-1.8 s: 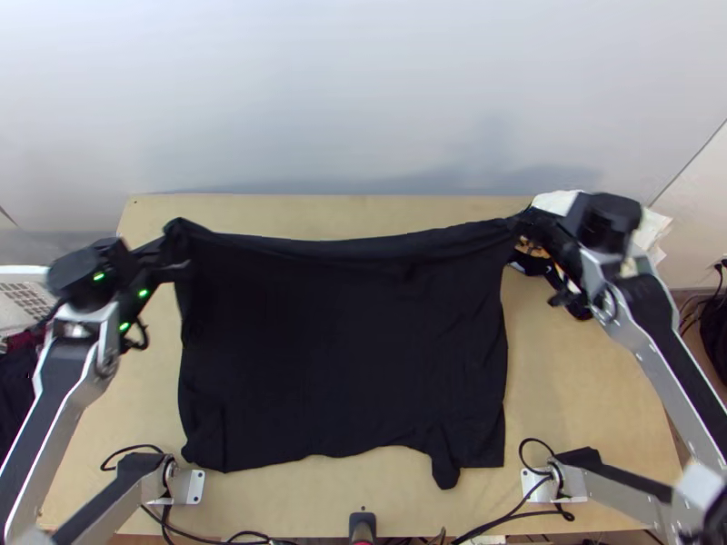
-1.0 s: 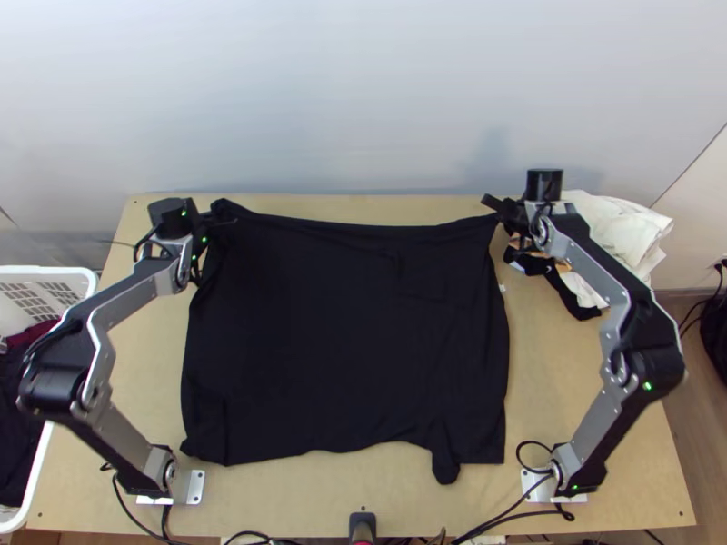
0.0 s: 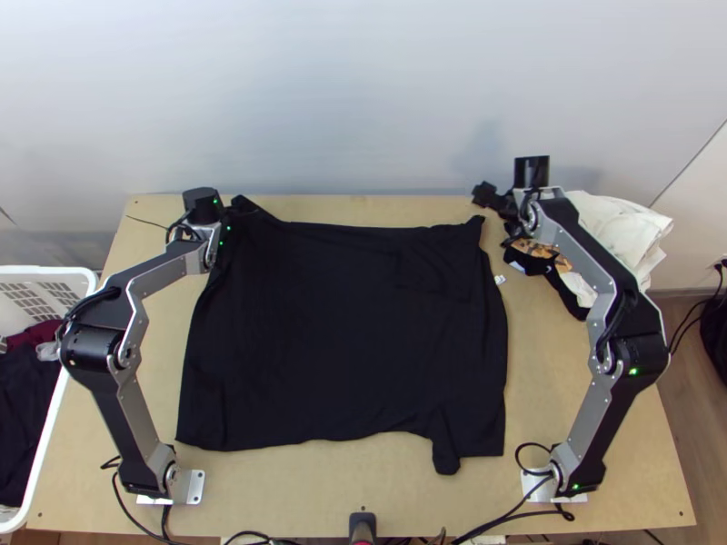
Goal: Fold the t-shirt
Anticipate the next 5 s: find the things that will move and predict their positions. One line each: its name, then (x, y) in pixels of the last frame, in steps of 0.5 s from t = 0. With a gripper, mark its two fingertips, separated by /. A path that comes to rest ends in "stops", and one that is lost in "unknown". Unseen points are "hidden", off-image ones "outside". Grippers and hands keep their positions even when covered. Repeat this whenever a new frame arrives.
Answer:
robot's left gripper: (233, 206)/(233, 206) (232, 211)/(232, 211) (230, 215)/(230, 215) (210, 209)/(222, 206) (201, 204)/(216, 200) (225, 203)/(239, 199) (237, 203)/(250, 200) (239, 209)/(243, 208) (228, 209)/(228, 209) (207, 189)/(207, 189) (197, 181)/(197, 181)
robot's right gripper: (482, 194)/(512, 209) (443, 242)/(476, 254) (446, 274)/(477, 285) (446, 289)/(477, 298) (453, 279)/(457, 280) (458, 248)/(458, 248) (461, 213)/(461, 213) (468, 198)/(468, 198) (472, 195)/(472, 195) (478, 184)/(478, 184) (495, 198)/(495, 198)

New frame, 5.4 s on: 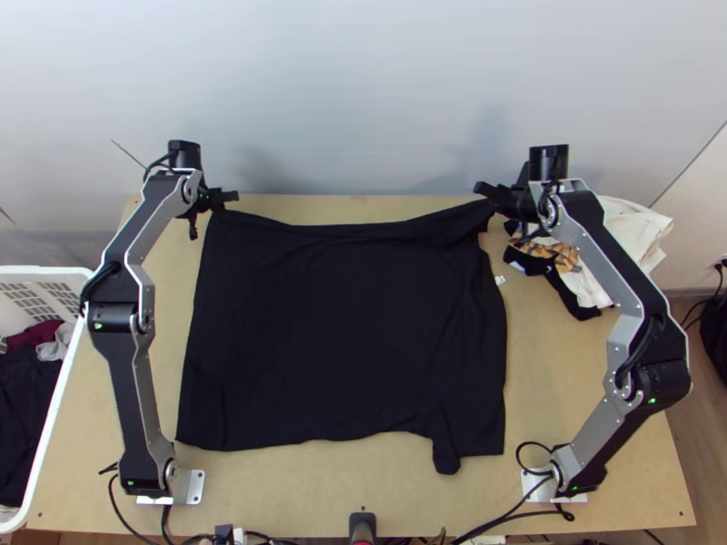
black t-shirt: (344, 330) (344, 330) (344, 330) (344, 330) (343, 333) (343, 337) (346, 349) (348, 353) stops
robot's left gripper: (198, 202)/(211, 200) (204, 210)/(224, 208) (206, 210)/(226, 208) (217, 213)/(217, 213) (201, 187)/(201, 187) (191, 216)/(191, 216) (183, 263)/(183, 263) (176, 304)/(176, 304) (176, 319)/(176, 319) (186, 338)/(186, 338) (184, 348)/(184, 348)
robot's right gripper: (492, 199)/(492, 199) (484, 195)/(484, 195) (483, 198)/(483, 198) (485, 198)/(485, 198) (490, 203)/(490, 203) (501, 242)/(501, 242) (500, 289)/(500, 289) (504, 320)/(504, 320) (497, 340)/(497, 340) (498, 350)/(498, 350) (508, 351)/(508, 351)

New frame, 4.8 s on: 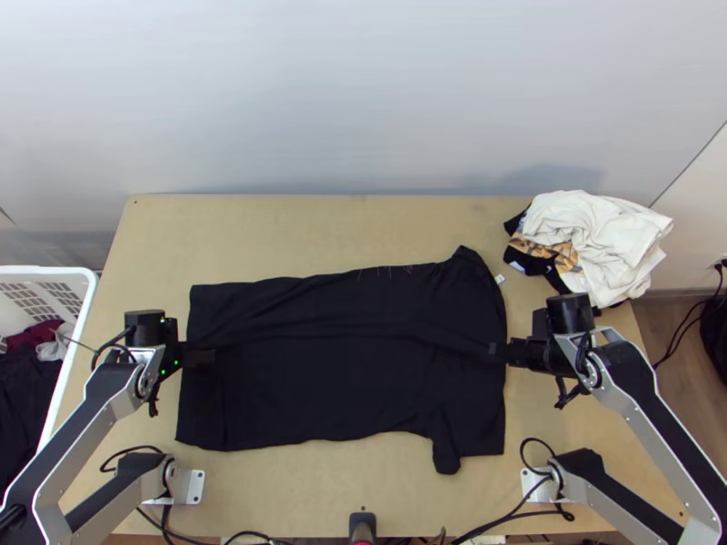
black t-shirt: (348, 357) (348, 357) (348, 357) (348, 357) (348, 357) (348, 357) (348, 357) (348, 357) (350, 354) (358, 348) (360, 344)
robot's left gripper: (186, 346)/(186, 346) (177, 343)/(183, 343) (161, 362)/(194, 361) (165, 389)/(199, 398) (166, 407)/(197, 423) (169, 412)/(194, 427) (176, 413)/(195, 425) (184, 418)/(194, 425) (194, 402)/(194, 402) (191, 365)/(191, 365) (189, 346)/(189, 346)
robot's right gripper: (504, 350)/(504, 350) (507, 351)/(508, 351) (493, 338)/(532, 346) (493, 326)/(532, 336) (492, 321)/(531, 331) (488, 318)/(528, 327) (492, 316)/(533, 325) (494, 319)/(535, 327) (487, 326)/(528, 332) (456, 395)/(495, 386) (440, 447)/(473, 424)

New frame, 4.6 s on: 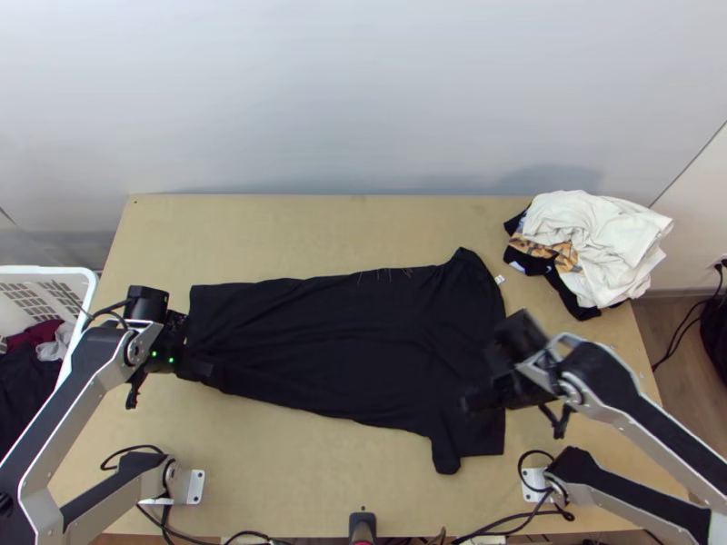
black t-shirt: (359, 346) (360, 343) (361, 340) (360, 334) (357, 320) (354, 309) stops
robot's left gripper: (190, 361)/(190, 361) (189, 345)/(189, 345) (189, 343)/(189, 343) (187, 339)/(187, 339) (183, 326)/(183, 326) (185, 293)/(185, 293) (200, 290)/(200, 290) (199, 283)/(208, 280) (176, 306)/(212, 294) (182, 317)/(218, 307) (186, 315)/(221, 305)
robot's right gripper: (453, 406)/(491, 394) (435, 453)/(467, 428) (427, 457)/(441, 444) (437, 392)/(437, 392) (456, 327)/(457, 327) (448, 288)/(449, 288) (445, 280)/(446, 280) (436, 272)/(459, 280) (431, 259)/(467, 271) (417, 278)/(459, 281) (422, 256)/(464, 257)

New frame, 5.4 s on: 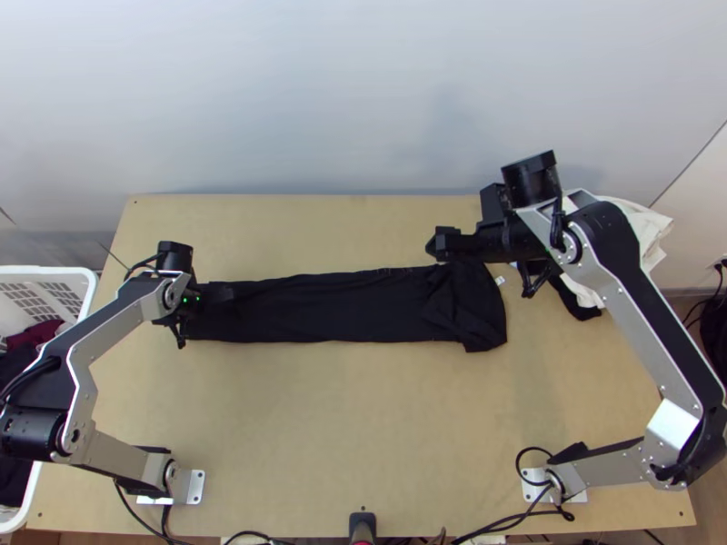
black t-shirt: (353, 304) (356, 304) (363, 305) (363, 300) (365, 295) (375, 293) (394, 293) (416, 295) (429, 300) stops
robot's left gripper: (192, 314)/(227, 304) (203, 315)/(234, 308) (233, 310)/(235, 310) (227, 276)/(229, 276) (227, 252)/(229, 252) (240, 247)/(242, 247) (313, 241)/(315, 241) (406, 245)/(408, 245) (458, 263)/(460, 264) (479, 284)/(480, 284) (464, 289)/(498, 302)
robot's right gripper: (421, 247)/(463, 248) (411, 246)/(451, 246) (392, 268)/(431, 264) (354, 307)/(389, 299) (352, 320)/(386, 313) (373, 269)/(410, 270) (465, 243)/(506, 253) (520, 277)/(561, 293) (524, 290)/(564, 308) stops

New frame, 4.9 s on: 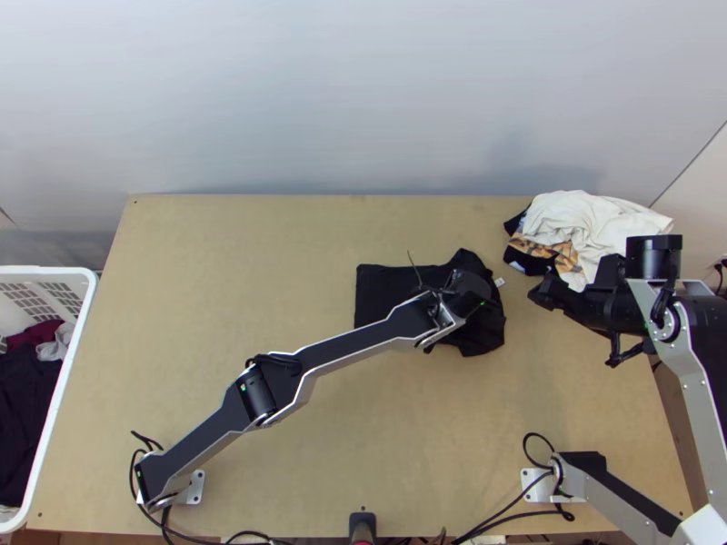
black t-shirt: (432, 303) (432, 303) (432, 303) (432, 303) (432, 303) (432, 303) (432, 303) (432, 303) (431, 300) (431, 299) (449, 280)
robot's left gripper: (467, 289)/(496, 300) (429, 245)/(470, 254) (345, 244)/(386, 250) (323, 260)/(363, 267) (312, 270)/(352, 276) (269, 268)/(310, 273) (238, 278)/(280, 281) (232, 282)/(273, 284) (229, 282)/(271, 284) (227, 280)/(268, 282) (229, 276)/(270, 278)
robot's right gripper: (526, 292)/(565, 311) (511, 288)/(550, 305) (442, 259)/(477, 270) (435, 291)/(469, 299) (468, 314)/(507, 317) (422, 336)/(458, 317) (404, 356)/(434, 329) (415, 350)/(439, 318) (407, 331)/(429, 301) (414, 314)/(416, 313) (436, 272)/(438, 271)

